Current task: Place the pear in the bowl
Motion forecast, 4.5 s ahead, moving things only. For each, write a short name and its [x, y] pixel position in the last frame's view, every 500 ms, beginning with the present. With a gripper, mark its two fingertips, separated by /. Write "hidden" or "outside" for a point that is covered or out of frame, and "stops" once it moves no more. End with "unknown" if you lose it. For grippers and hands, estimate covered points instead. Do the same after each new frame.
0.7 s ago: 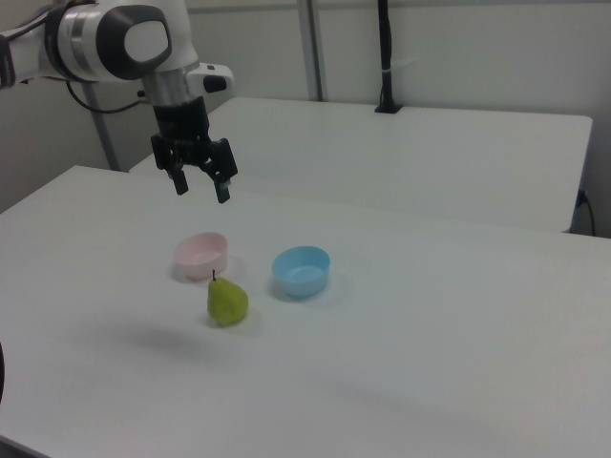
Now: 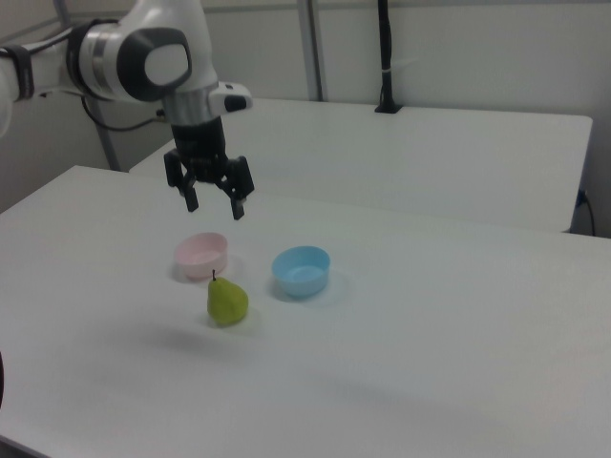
green pear: [227, 301] [227, 301] [227, 301] [226, 297] [216, 272] [206, 247] [199, 229] [200, 240] [200, 249] [199, 251]
gripper: [239, 217]/[197, 210] [237, 268]/[196, 269] [247, 297]/[205, 302] [246, 300]/[211, 305] [244, 295]/[210, 300] [230, 234]/[195, 236] [213, 236]/[183, 234] [221, 247]/[193, 245] [222, 235]/[188, 232] [221, 212]/[183, 205]

